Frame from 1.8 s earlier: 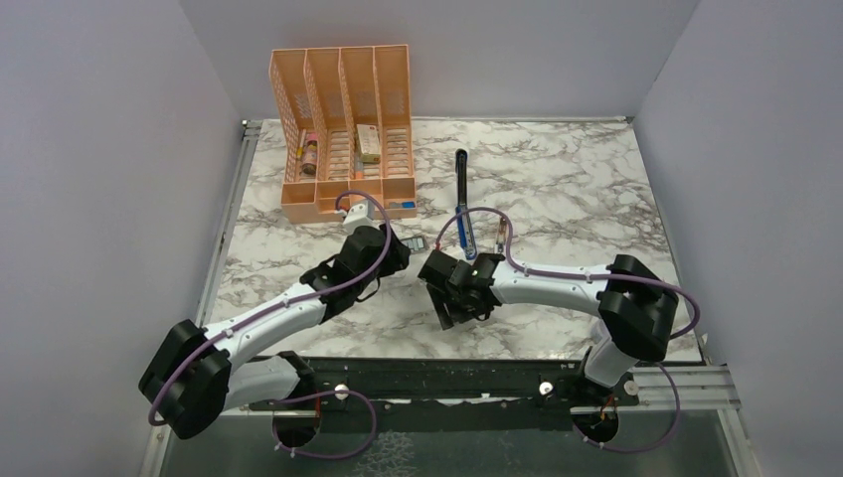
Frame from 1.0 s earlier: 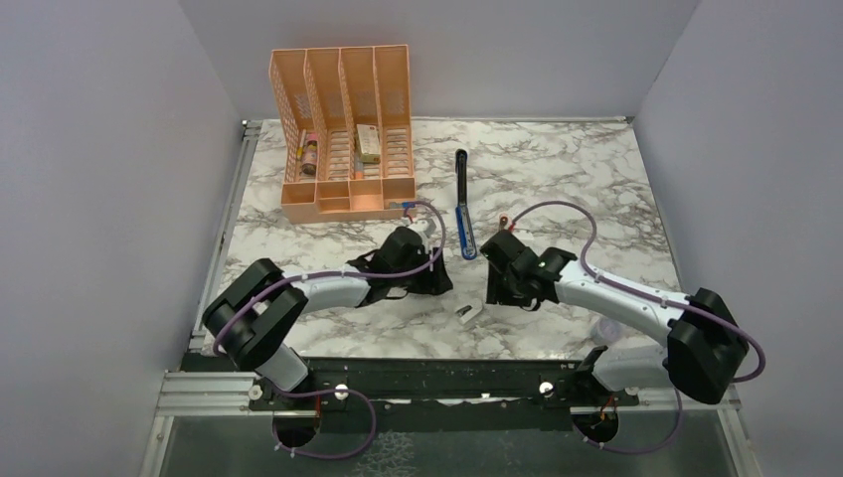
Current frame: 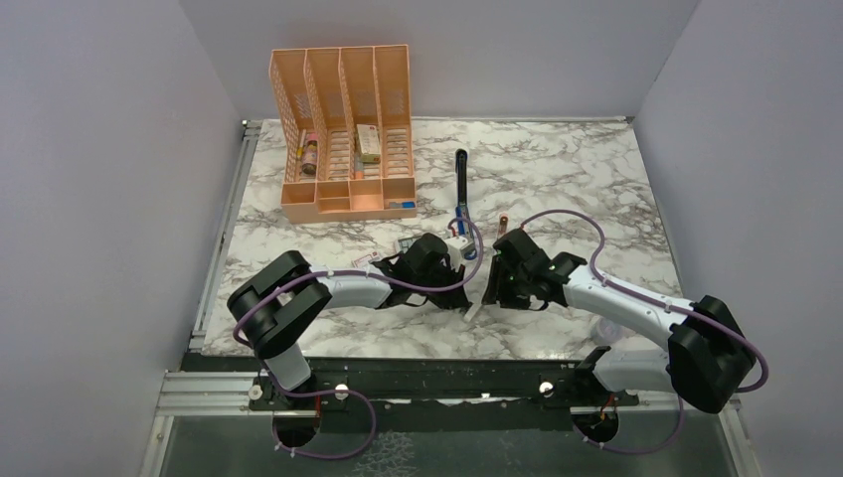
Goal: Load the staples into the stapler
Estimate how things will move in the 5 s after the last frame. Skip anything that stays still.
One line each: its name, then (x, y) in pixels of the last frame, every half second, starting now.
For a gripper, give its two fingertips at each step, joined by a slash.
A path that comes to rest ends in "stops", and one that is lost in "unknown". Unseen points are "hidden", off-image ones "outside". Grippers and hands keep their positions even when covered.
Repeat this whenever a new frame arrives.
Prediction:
small white stapler: (473, 310) (472, 303) (470, 302) (474, 296) (475, 292) (476, 290) (475, 291) (481, 290) (499, 286) (527, 268) (529, 255)
robot's left gripper: (467, 303)/(467, 303) (466, 298)/(466, 298) (467, 296)/(467, 296) (471, 290)/(471, 290) (467, 294)/(467, 294) (466, 295)/(466, 295) (467, 295)/(467, 295) (465, 296)/(468, 297) (449, 289)/(465, 290) (443, 286)/(459, 287) (436, 282)/(453, 283)
robot's right gripper: (485, 300)/(500, 303) (466, 304)/(488, 308) (466, 309)/(477, 314) (474, 300)/(482, 303) (485, 281)/(493, 285) (482, 272)/(491, 276) (474, 278)/(492, 286) (473, 283)/(481, 286) (500, 274)/(509, 278) (532, 253)/(540, 256) (526, 244)/(540, 249)

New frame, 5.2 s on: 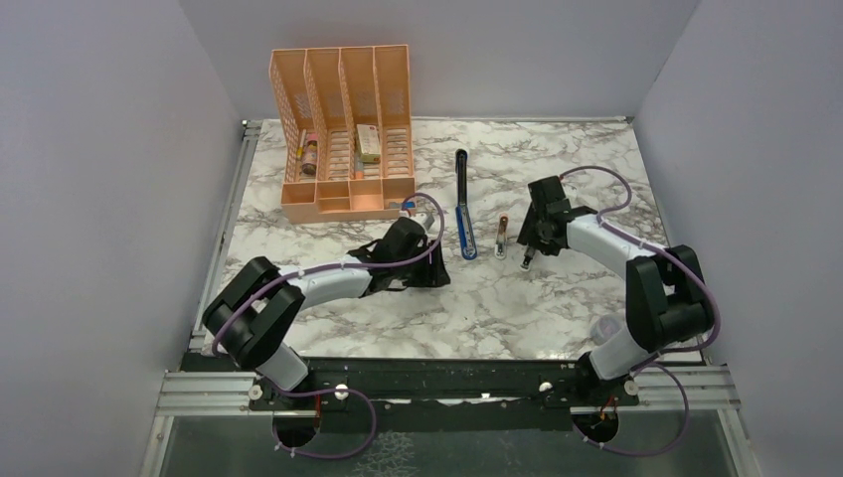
robot's left gripper: (432, 279)/(449, 280) (404, 228)/(424, 229) (356, 202)/(398, 202) (349, 208)/(391, 207) (350, 209)/(393, 209) (352, 211)/(394, 211) (352, 213)/(394, 213) stops
robot's right gripper: (525, 242)/(542, 248) (503, 233)/(520, 236) (422, 228)/(440, 225) (412, 222)/(428, 218) (419, 235)/(434, 231) (427, 254)/(438, 250) (423, 253)/(426, 251) (409, 259)/(418, 253) stops

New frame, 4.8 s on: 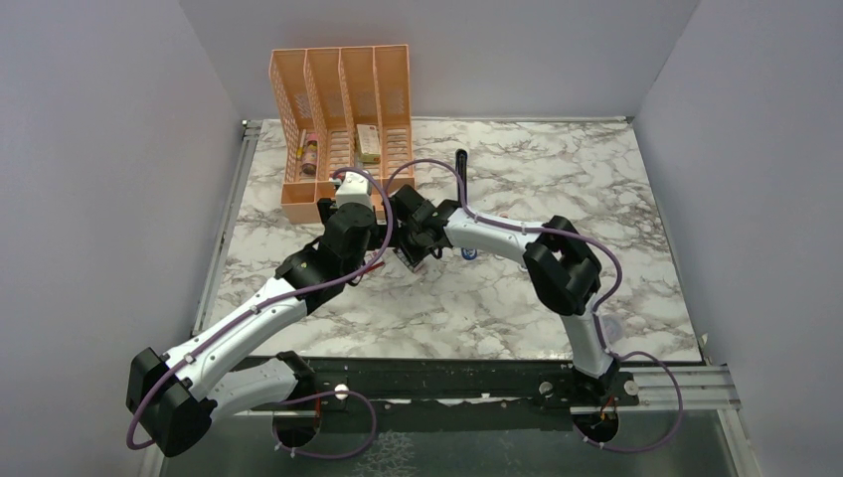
robot's right gripper: (409, 260)/(418, 253) (407, 258)/(415, 252) (408, 262)/(418, 255) (409, 263)/(416, 257) (407, 265)/(417, 257) (408, 266)/(415, 261) (410, 261)/(416, 257) (416, 263)/(422, 258) (440, 291)/(447, 287) (439, 293)/(446, 288) (431, 290)/(448, 282)

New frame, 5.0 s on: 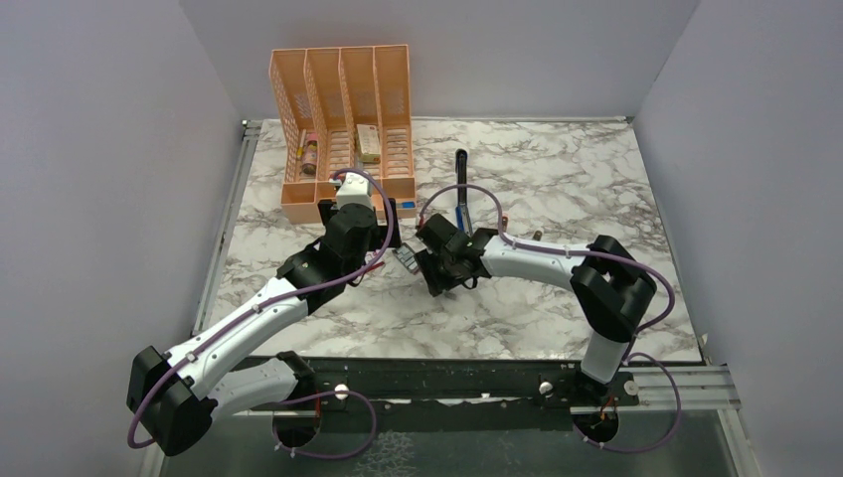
robot's right gripper: (431, 291)/(448, 282) (436, 292)/(450, 285) (443, 299)/(451, 291) (446, 296)/(451, 293) (445, 296)/(455, 292) (448, 296)/(453, 293) (450, 281)/(454, 279) (468, 220)/(474, 220) (465, 219)/(470, 219) stops

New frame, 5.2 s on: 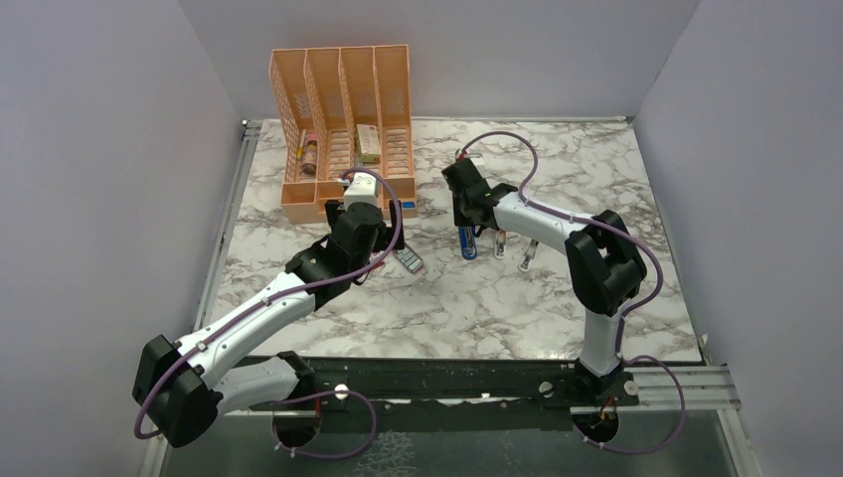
robot's left gripper: (357, 222)/(398, 223) (357, 222)/(398, 223) (357, 222)/(398, 223) (357, 222)/(398, 223) (358, 222)/(398, 223) (358, 222)/(399, 223) (358, 223)/(399, 223) (351, 218)/(392, 216) (333, 217)/(374, 209) stops
robot's right gripper: (462, 218)/(467, 217) (463, 217)/(468, 217) (464, 218)/(469, 218) (464, 221)/(468, 221) (463, 221)/(468, 221) (460, 224)/(467, 223) (455, 215)/(466, 214) (416, 238)/(425, 234) (401, 254)/(409, 248) stops

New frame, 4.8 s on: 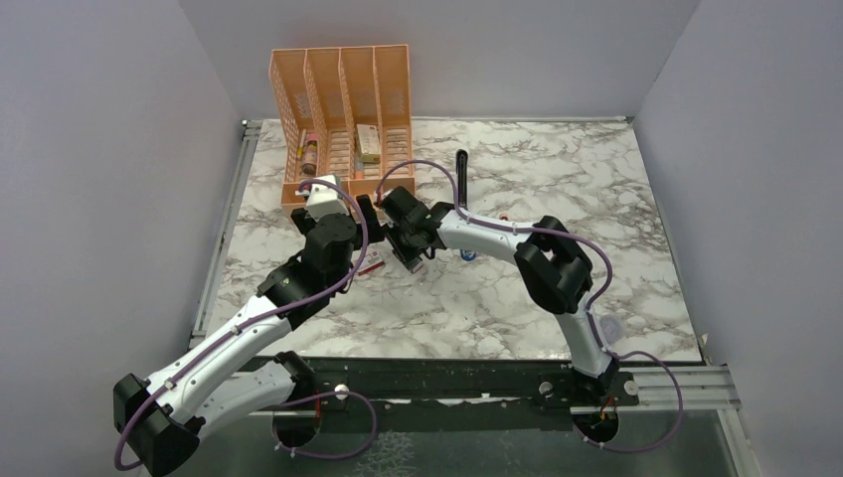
robot's right gripper: (401, 259)/(408, 253) (403, 257)/(408, 254) (410, 255)/(415, 252) (440, 285)/(445, 281) (439, 291)/(451, 282) (440, 281)/(455, 274) (444, 285)/(458, 277) (447, 287)/(460, 280) (438, 280)/(452, 274) (442, 281)/(456, 275) (451, 290)/(466, 285)

